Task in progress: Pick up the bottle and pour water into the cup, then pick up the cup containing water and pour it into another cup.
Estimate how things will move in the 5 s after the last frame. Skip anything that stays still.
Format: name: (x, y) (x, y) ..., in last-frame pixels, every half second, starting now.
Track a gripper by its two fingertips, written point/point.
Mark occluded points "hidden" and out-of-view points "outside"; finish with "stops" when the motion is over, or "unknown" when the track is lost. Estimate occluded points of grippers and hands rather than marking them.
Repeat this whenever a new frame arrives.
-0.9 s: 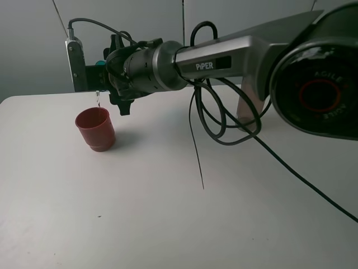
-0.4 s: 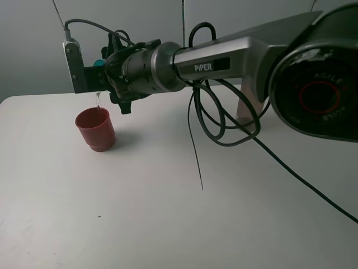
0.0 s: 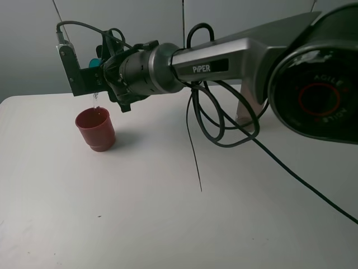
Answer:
teal translucent cup: (110, 71) (106, 68) (106, 66) (106, 64) (104, 64) (104, 68) (106, 75) (101, 78) (99, 78) (128, 75) (153, 85)
black robot gripper: (111, 86)/(105, 55) (110, 83)/(99, 54) (110, 80)/(98, 52) (111, 78)/(97, 51) (110, 78)/(94, 51) (110, 81)/(92, 56) (112, 87)/(93, 63) (107, 90)/(90, 65) (103, 91)/(90, 65) (123, 87)/(131, 65) (142, 95)/(162, 76)

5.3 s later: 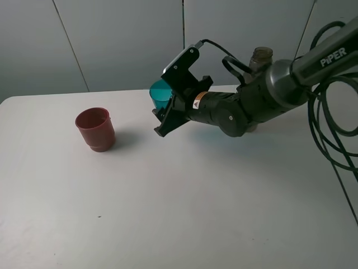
teal translucent cup: (165, 101) (168, 123) (169, 126) stops
black robot gripper: (154, 112)/(174, 94) (156, 131)/(178, 115) (151, 127)/(178, 111) (159, 102)/(181, 84) (225, 89)/(238, 71) outside outside outside outside outside outside

